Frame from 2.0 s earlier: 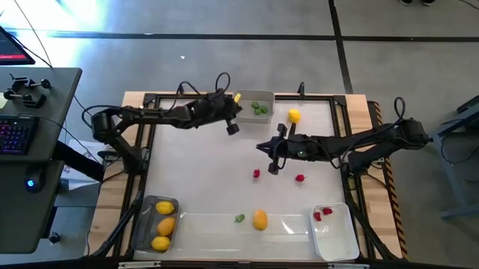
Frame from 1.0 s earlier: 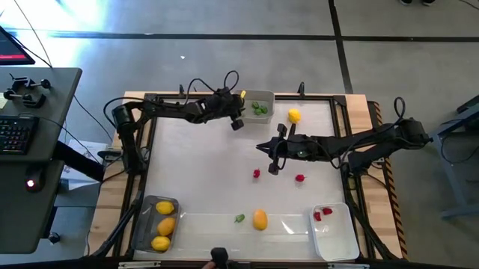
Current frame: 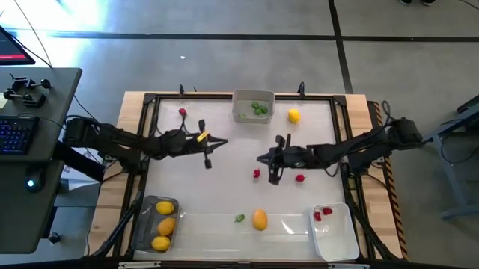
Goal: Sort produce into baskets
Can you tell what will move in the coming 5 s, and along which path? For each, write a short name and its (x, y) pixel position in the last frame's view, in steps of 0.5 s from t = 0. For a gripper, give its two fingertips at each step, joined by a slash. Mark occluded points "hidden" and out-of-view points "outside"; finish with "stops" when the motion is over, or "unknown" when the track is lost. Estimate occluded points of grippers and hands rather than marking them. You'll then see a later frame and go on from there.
small red pepper: (257, 173) (257, 173) (257, 173) (257, 173) (260, 178) (294, 205) hidden hidden hidden hidden hidden
robot's left gripper: (228, 141)/(228, 141) (221, 152)/(221, 153) (220, 153)/(221, 153) (220, 155)/(220, 156) (220, 155)/(220, 155) (220, 149)/(220, 150) (221, 148)/(221, 149) (221, 148)/(221, 149) (221, 148)/(221, 148) (221, 149)/(221, 149) (217, 153)/(217, 153)
robot's right gripper: (257, 159)/(257, 158) (254, 177)/(258, 166) (254, 181)/(256, 169) (254, 176)/(256, 170) (258, 181)/(259, 175) (291, 208)/(293, 203) (326, 222)/(331, 218) (327, 220)/(332, 217) (325, 221)/(335, 215) (309, 211)/(320, 202) (262, 216)/(267, 203)

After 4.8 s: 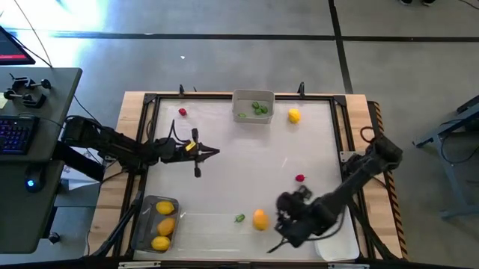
orange mango: (260, 220) (260, 220) (259, 219) (259, 217) (259, 215) (237, 204) (222, 197) (216, 186) (215, 184) stops
robot's left gripper: (220, 151)/(220, 152) (217, 155)/(217, 155) (217, 155)/(217, 155) (217, 155)/(217, 155) (217, 157)/(217, 157) (211, 172)/(211, 172) (202, 181)/(201, 181) (205, 181)/(201, 192) (215, 174)/(213, 190) (217, 179)/(216, 191) (216, 180)/(215, 191)
robot's right gripper: (278, 212)/(285, 200) (261, 217)/(269, 203) (256, 223)/(270, 212) (257, 223)/(267, 216) (255, 220)/(262, 211) (236, 211)/(240, 201) (222, 204)/(224, 191) (215, 192)/(217, 180) (214, 186)/(215, 174) (214, 187)/(215, 174) (215, 186)/(218, 169)

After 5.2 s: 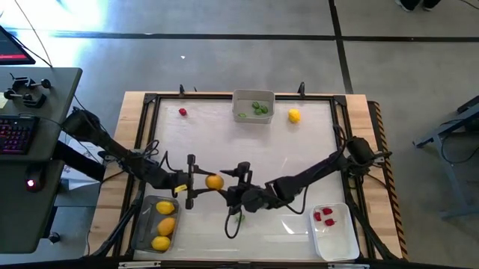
orange mango: (214, 182) (201, 189) (171, 209) (156, 216) (154, 217) (155, 216) (156, 216) hidden (156, 207) stops
robot's left gripper: (215, 179)/(215, 191) (204, 185)/(202, 196) (177, 204)/(173, 216) (161, 211)/(159, 222) (159, 212)/(157, 224) (162, 208)/(160, 222) (158, 209)/(155, 223) (152, 229)/(152, 229) (150, 224)/(150, 224) (153, 220)/(153, 220) (181, 218)/(181, 218)
robot's right gripper: (217, 185)/(221, 168) (224, 175)/(228, 163) (226, 176)/(228, 168) (227, 175)/(229, 168) (225, 175)/(227, 168) (225, 175)/(227, 168) (225, 175)/(227, 168) (225, 175)/(227, 168) (226, 175)/(227, 168) (226, 175)/(227, 168) (233, 179)/(234, 172)

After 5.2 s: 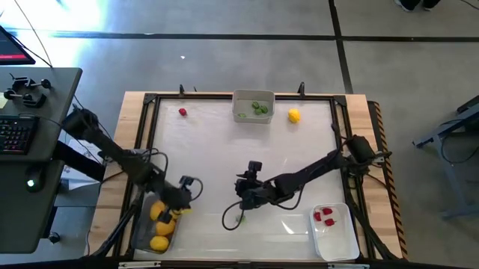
dark gray basket: (156, 223) (157, 223) (158, 223) (160, 220) (162, 217) stops
yellow lemon: hidden (168, 207) (168, 206) (170, 203) (172, 201) stops
orange mango: (165, 226) (166, 223) (167, 221) (169, 218) stops
yellow lemon: (159, 243) (165, 240) (169, 237) (171, 234) stops
robot's left gripper: (189, 210)/(189, 210) (183, 210)/(183, 210) (187, 199)/(187, 199) (168, 201)/(168, 201) (175, 191)/(175, 191) (181, 196)/(181, 196) (186, 199)/(186, 199) (195, 193)/(195, 193) (201, 183)/(201, 183) stops
robot's right gripper: (235, 182)/(237, 175) (236, 186)/(237, 179) (236, 184)/(238, 177) (236, 184)/(238, 177) (237, 185)/(238, 178) (254, 177)/(258, 170) (290, 177)/(293, 169) (290, 179)/(293, 167) (299, 184)/(301, 173) (296, 180)/(297, 178) (300, 193)/(300, 191)

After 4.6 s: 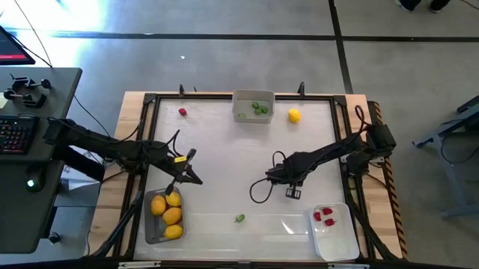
orange mango: (158, 205) (158, 205) (158, 205) (158, 205) (161, 202) (165, 199) stops
dark gray basket: (163, 216) (163, 216) (163, 216) (163, 216) (167, 212) (170, 209) stops
yellow lemon: (173, 199) (173, 199) (173, 199) (173, 199) (177, 196) (181, 194) stops
robot's left gripper: (202, 184)/(202, 184) (202, 183)/(202, 183) (188, 191)/(188, 191) (175, 192)/(175, 192) (180, 186)/(180, 186) (187, 193)/(187, 193) (201, 197)/(201, 197) (210, 185)/(210, 185) stops
robot's right gripper: (296, 179)/(296, 178) (305, 199)/(306, 197) (335, 218)/(336, 217) (334, 220)/(339, 216) (333, 219)/(333, 219) (325, 218)/(325, 218) (284, 203)/(284, 203) (256, 210)/(256, 207) (246, 221)/(245, 211) (241, 223)/(239, 214) (239, 218)/(239, 216)

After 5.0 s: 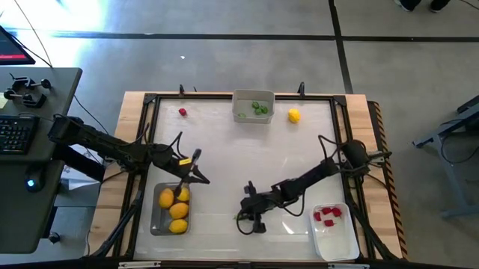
small green pepper: (239, 217) hidden hidden hidden hidden hidden hidden hidden (263, 115) stops
small red pepper: (183, 112) (183, 112) hidden hidden hidden hidden hidden hidden (214, 133) (234, 150) (242, 160)
robot's left gripper: (209, 183)/(209, 183) (215, 166)/(215, 166) (207, 129)/(207, 129) (197, 114)/(197, 114) (189, 114)/(190, 116) (184, 112)/(185, 119) (181, 110)/(180, 116) (180, 112)/(180, 114) (209, 129)/(209, 131) (236, 151)/(235, 152) (244, 160)/(243, 161)
robot's right gripper: (239, 218)/(239, 216) (240, 164)/(241, 163) (256, 106)/(257, 105) (260, 106)/(262, 104) (258, 109)/(264, 103) (254, 110)/(260, 102) (255, 113)/(260, 105) (255, 115)/(260, 106) (253, 143)/(256, 134) (247, 172)/(247, 163) (248, 171)/(249, 157)

